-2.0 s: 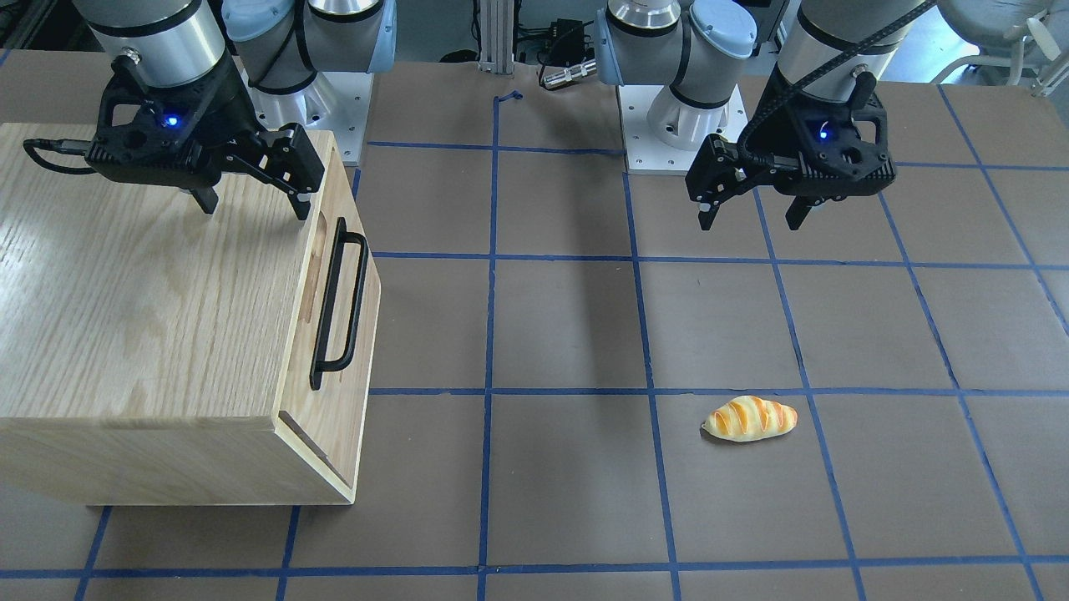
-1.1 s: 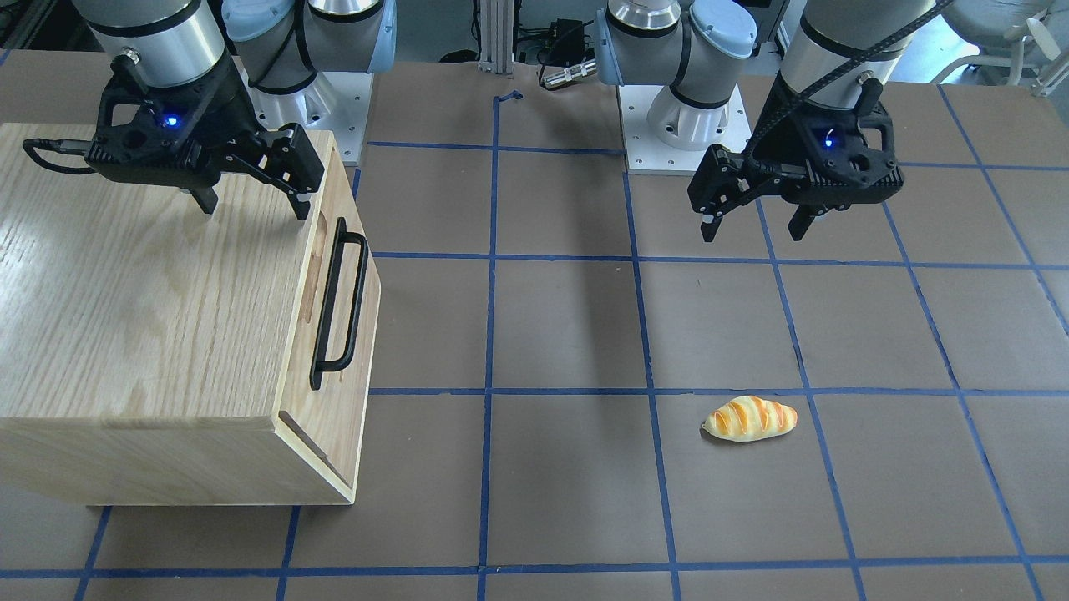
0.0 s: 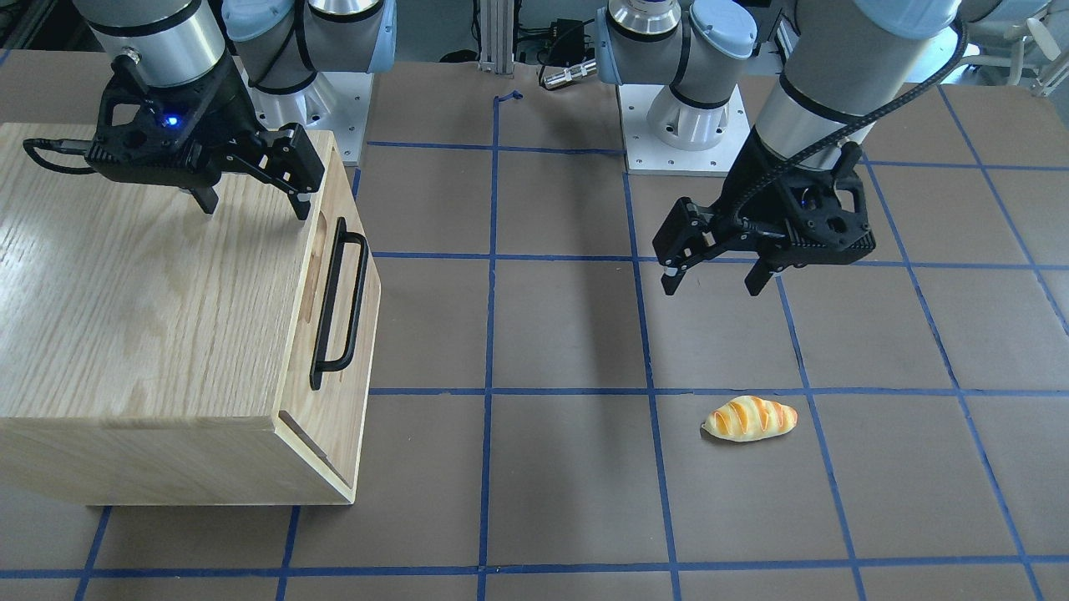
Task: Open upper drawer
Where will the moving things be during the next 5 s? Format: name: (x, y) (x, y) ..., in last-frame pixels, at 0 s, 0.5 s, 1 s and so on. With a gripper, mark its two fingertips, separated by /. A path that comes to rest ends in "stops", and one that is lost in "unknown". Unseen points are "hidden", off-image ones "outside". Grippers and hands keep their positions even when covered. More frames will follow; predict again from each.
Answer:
wooden upper drawer with black handle: (200, 307) (200, 307) (200, 307) (200, 307) (200, 307) (200, 307) (200, 307) (203, 307) (208, 307) (223, 308) (237, 309)
robot's left gripper: (747, 284)/(670, 284) (638, 307)/(560, 302) (533, 308)/(453, 298) (460, 312)/(382, 301) (431, 305)/(354, 296) (423, 302)/(348, 295) (425, 305)/(350, 300) (428, 311)/(354, 307) (440, 316)/(366, 315) (449, 313)/(374, 312) (468, 312)/(394, 314)

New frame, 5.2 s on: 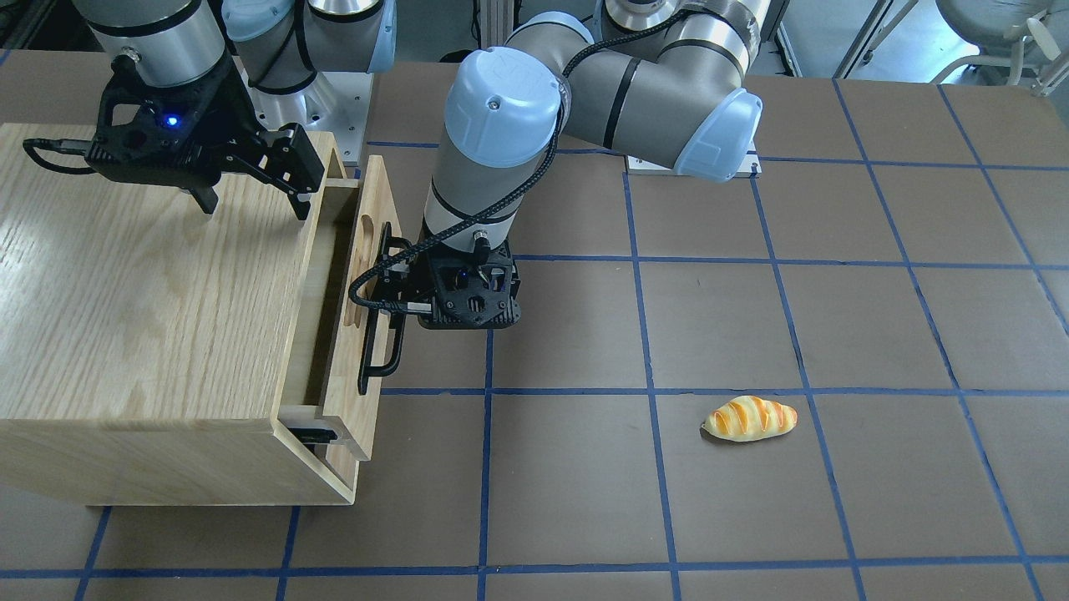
wooden upper drawer with black handle: (242, 309) (270, 312) (293, 314) (308, 315) (323, 315) (333, 316) (340, 316) (347, 316) stops
robot's left gripper: (476, 314)/(402, 317) (499, 320)/(426, 325) (528, 321)/(455, 327) (542, 321)/(470, 330) (555, 315)/(484, 326) (564, 316)/(493, 325) (576, 315)/(505, 326) (580, 297)/(506, 309) (621, 286)/(540, 296) (765, 284)/(677, 284) (831, 245)/(742, 246)

